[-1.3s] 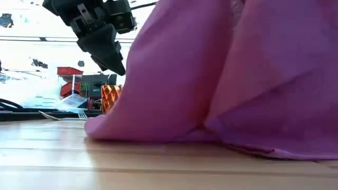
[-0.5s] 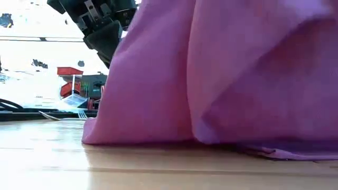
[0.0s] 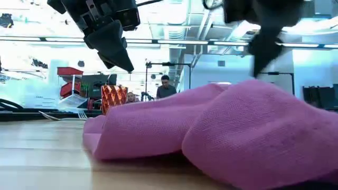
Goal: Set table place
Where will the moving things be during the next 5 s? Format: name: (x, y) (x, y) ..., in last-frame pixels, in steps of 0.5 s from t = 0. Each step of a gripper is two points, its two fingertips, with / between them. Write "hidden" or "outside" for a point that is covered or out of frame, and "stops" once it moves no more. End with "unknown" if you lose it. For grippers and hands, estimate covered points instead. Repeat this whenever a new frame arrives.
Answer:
magenta cloth napkin: (227, 132) (224, 129) (221, 126) (218, 121) (214, 103) (194, 116) (177, 140) (177, 140) (178, 140) (181, 139) (198, 140)
left gripper: (132, 71)/(109, 69) (128, 69)/(105, 67) (124, 67)/(101, 66) (121, 65)/(97, 65) (116, 62)/(93, 63) (114, 58)/(91, 61) (114, 56)/(91, 60) (113, 55)/(89, 60) (110, 49)/(87, 57) (107, 41)/(84, 53) (120, 40)/(94, 53)
right gripper: (253, 77)/(257, 78) (239, 91)/(243, 92) (224, 105)/(229, 106) (212, 116)/(218, 117) outside outside (212, 100)/(218, 100) (211, 118)/(216, 118) (207, 119)/(211, 120) (199, 119)/(203, 120) (213, 118)/(217, 119)

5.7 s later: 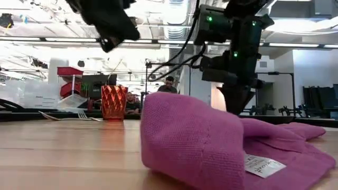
magenta cloth napkin: (222, 140) (209, 138) (195, 135) (182, 133) (182, 134) (181, 134) (179, 133) (178, 132) stops
left gripper: (137, 39)/(107, 52) (115, 53)/(93, 61) (93, 66)/(78, 70) (71, 80)/(63, 79) (130, 107)/(124, 106) (140, 113)/(135, 113) (118, 106)/(113, 106) (96, 100)/(92, 99) (84, 100)/(78, 101) (77, 109)/(68, 111) (69, 120)/(60, 120)
right gripper: (232, 117)/(236, 117) (244, 120)/(248, 120) (256, 123)/(261, 123) (268, 126)/(273, 126) (268, 126)/(273, 126) (261, 120)/(265, 121) (249, 111)/(253, 112) (238, 102)/(240, 104) (221, 95)/(223, 99) (209, 91)/(212, 98) (209, 91)/(213, 98)

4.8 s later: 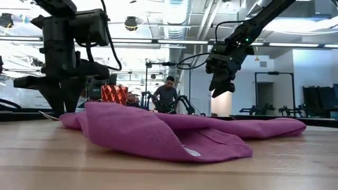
left gripper: (69, 119)/(61, 120) (68, 120)/(59, 120) (69, 122)/(59, 122) (79, 123)/(70, 125) (83, 123)/(78, 125) (83, 123)/(79, 125) stops
right gripper: (210, 91)/(213, 98) (209, 91)/(213, 97) (209, 91)/(212, 97) (210, 92)/(214, 98) (210, 98)/(214, 103) (208, 108)/(212, 113) (208, 115)/(213, 118) (209, 120)/(213, 121) (211, 116)/(213, 119) (211, 117)/(213, 119) (210, 120)/(213, 121)

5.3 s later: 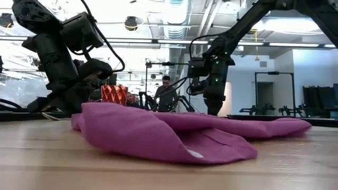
magenta cloth napkin: (181, 132) (176, 120) (172, 107) (166, 94) (154, 76) (145, 62) (150, 58) (155, 55) (159, 51) (162, 42) (148, 28)
left gripper: (87, 123)/(83, 125) (92, 94)/(88, 96) (97, 65)/(94, 67) (101, 42)/(98, 43) outside outside outside outside outside outside outside
right gripper: (209, 119)/(213, 120) (213, 91)/(216, 92) (216, 63)/(219, 65) (219, 41)/(222, 43) outside outside outside outside outside outside outside

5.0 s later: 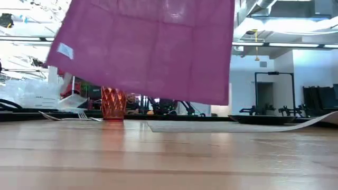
magenta cloth napkin: (148, 28) (154, 31) (155, 40) (166, 33) (157, 31) (147, 25) (153, 71) (135, 95) (129, 98) (127, 106) (112, 123)
left gripper: outside outside outside outside outside outside outside (76, 9)/(74, 11) (65, 28)/(63, 31) (32, 46)/(29, 47) (5, 82)/(5, 90)
right gripper: outside outside outside outside outside outside outside (233, 13)/(235, 15) (214, 28)/(216, 31) (221, 39)/(223, 42) (229, 54)/(228, 74)

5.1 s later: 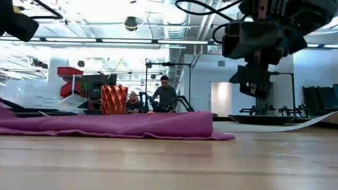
left gripper: (0, 90)/(0, 100) (27, 66)/(24, 79) (55, 42)/(49, 58) (59, 37)/(53, 54) (57, 37)/(51, 54) (57, 37)/(51, 54) (58, 37)/(52, 54) (59, 37)/(54, 54) (66, 38)/(60, 53) (73, 38)/(67, 53) (82, 42)/(74, 55)
right gripper: (230, 57)/(229, 81) (218, 77)/(219, 94) (205, 96)/(210, 107) (203, 101)/(208, 110) (202, 103)/(208, 112) (198, 109)/(204, 117) (197, 107)/(203, 115) (186, 91)/(191, 100) (185, 81)/(189, 90) (187, 73)/(190, 82) (187, 46)/(190, 56)

